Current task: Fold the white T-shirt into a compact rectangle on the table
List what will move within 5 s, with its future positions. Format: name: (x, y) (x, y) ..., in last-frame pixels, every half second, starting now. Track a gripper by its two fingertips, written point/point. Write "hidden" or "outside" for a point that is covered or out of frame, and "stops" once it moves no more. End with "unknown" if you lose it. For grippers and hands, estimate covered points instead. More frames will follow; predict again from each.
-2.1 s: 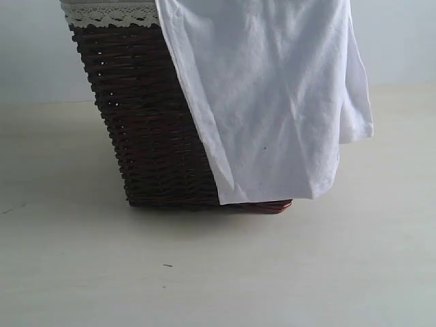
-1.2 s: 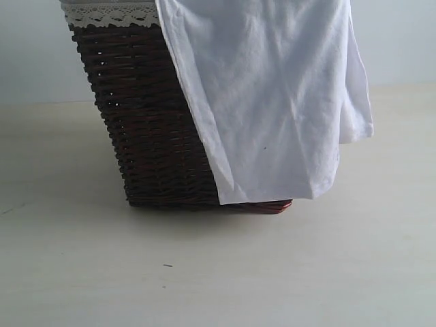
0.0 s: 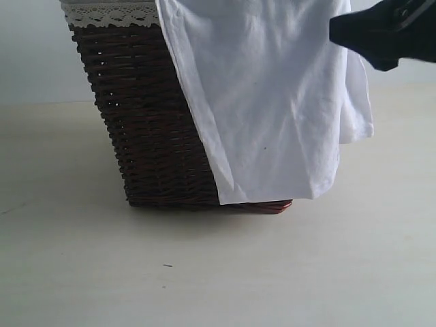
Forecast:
white T-shirt with red lettering: (272, 89) (270, 84) (294, 63) hidden hidden (343, 94) (225, 112) (225, 212) (223, 184) (207, 170) (190, 155)
dark brown wicker basket: (200, 97) (198, 94) (195, 94) (205, 99) (216, 102) (216, 102) (216, 102) (214, 94) (205, 60) (202, 58) (199, 57)
robot's right gripper: (331, 25)/(382, 10) (300, 50)/(328, 42) outside outside outside outside outside (253, 54)/(254, 53) (228, 36)/(229, 36) (205, 40)/(206, 40) outside

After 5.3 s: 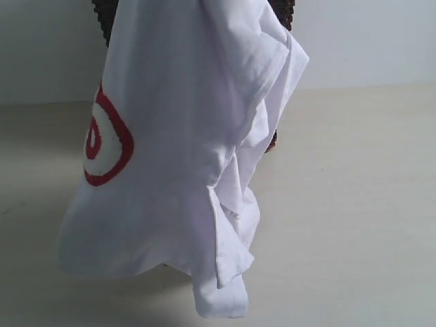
white T-shirt with red lettering: (181, 146) (177, 142) (179, 140) (184, 137) (191, 133) (193, 130) (193, 130) (195, 132) (154, 157) (127, 202) (115, 207)
robot's left gripper: outside outside outside (52, 228)/(63, 252) (97, 168)/(115, 202) (198, 209)/(226, 260) (217, 211)/(222, 215) (146, 232)/(147, 233) outside outside outside
robot's right gripper: outside outside outside outside outside outside outside outside outside (161, 97)/(173, 90) (214, 131)/(239, 117)

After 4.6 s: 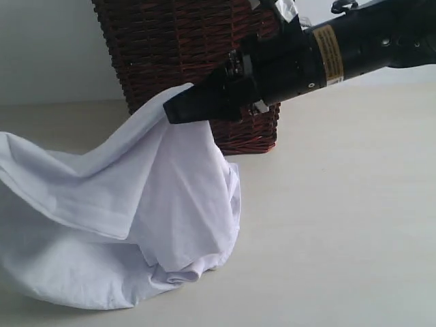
white T-shirt with red lettering: (123, 211) (113, 206) (109, 204) (109, 204) (114, 183) (121, 157) (128, 131) (148, 125) (170, 123) (180, 220) (186, 261)
robot's left gripper: outside outside outside outside outside outside outside outside outside outside (27, 261)/outside
robot's right gripper: (166, 109)/(181, 100) (214, 129)/(239, 115) (127, 204)/(152, 165) (130, 187)/(156, 147) (156, 156)/(160, 152) (182, 78)/(183, 77) outside outside (286, 8)/(287, 7) outside outside/(298, 318)

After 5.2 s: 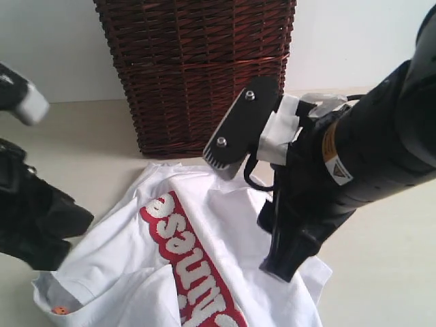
white T-shirt with red lettering: (187, 262) (187, 262) (177, 261) (138, 255) (133, 255) (135, 255) (140, 254) (143, 253) (143, 253) (149, 254) (151, 255)
robot's left gripper: (68, 205)/(90, 224) (82, 301)/(111, 320) (56, 295)/(60, 297) outside outside (75, 204)/(76, 204) (84, 262)/(84, 262) (98, 261)/(98, 262) (101, 229)/(101, 229) (102, 223)/(102, 223) (101, 226)/(101, 226)
robot's right gripper: (266, 236)/(290, 188) (270, 230)/(299, 189) (270, 232)/(299, 190) (270, 234)/(299, 193) (286, 235)/(301, 219) (287, 225)/(287, 225) (328, 204)/(328, 204) (292, 175)/(293, 175) (274, 279)/(274, 279) (300, 280)/(300, 279) (326, 250)/(326, 250)

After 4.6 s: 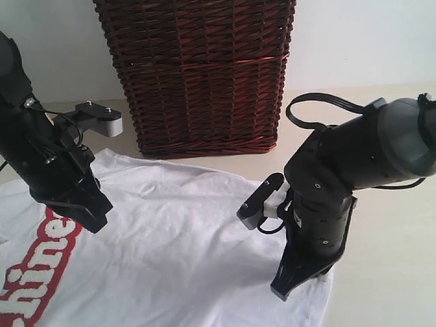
white T-shirt with red lettering: (151, 255) (151, 255) (151, 255) (151, 255) (153, 255) (158, 255) (165, 255) (184, 255) stops
robot's left gripper: (101, 225)/(101, 225) (101, 226)/(101, 226) (101, 225)/(102, 225) (103, 219)/(103, 219) (100, 223)/(101, 224) (100, 223)/(101, 223) (99, 225)/(99, 225) (98, 224)/(98, 224) (103, 215)/(104, 215) (105, 217)/(106, 217) (107, 217)/(107, 218)
robot's right gripper: (311, 273)/(311, 273) (311, 253)/(311, 253) (262, 313)/(262, 312) outside outside outside outside (316, 213)/(317, 213) (300, 174)/(305, 171) (290, 192)/(309, 178) (291, 187)/(292, 186)

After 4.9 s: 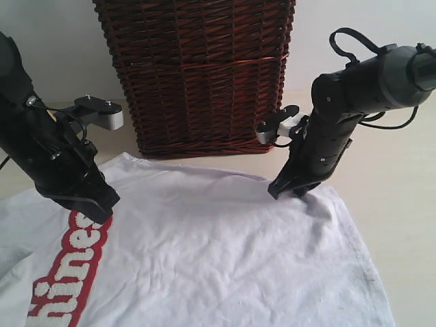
white T-shirt with red lettering: (184, 255) (179, 259) (174, 262) (174, 262) (174, 262) (180, 258) (191, 251) stops
robot's left gripper: (106, 217)/(107, 218) (97, 218)/(97, 218) (96, 219)/(96, 219) (93, 222)/(94, 223) (93, 223)/(93, 223) (93, 223)/(93, 223) (93, 223)/(93, 223) (94, 219)/(94, 219) (88, 218)/(88, 219) (87, 218)/(87, 219) (89, 214)/(89, 214)
robot's right gripper: (297, 193)/(298, 192) (259, 228)/(260, 226) (263, 266)/(271, 236) (283, 232)/(299, 206) (279, 272)/(296, 247) (276, 262)/(277, 260) (317, 169)/(317, 167) (334, 167)/(345, 147) (319, 185)/(334, 164) (326, 212)/(326, 212) (314, 177)/(314, 177)

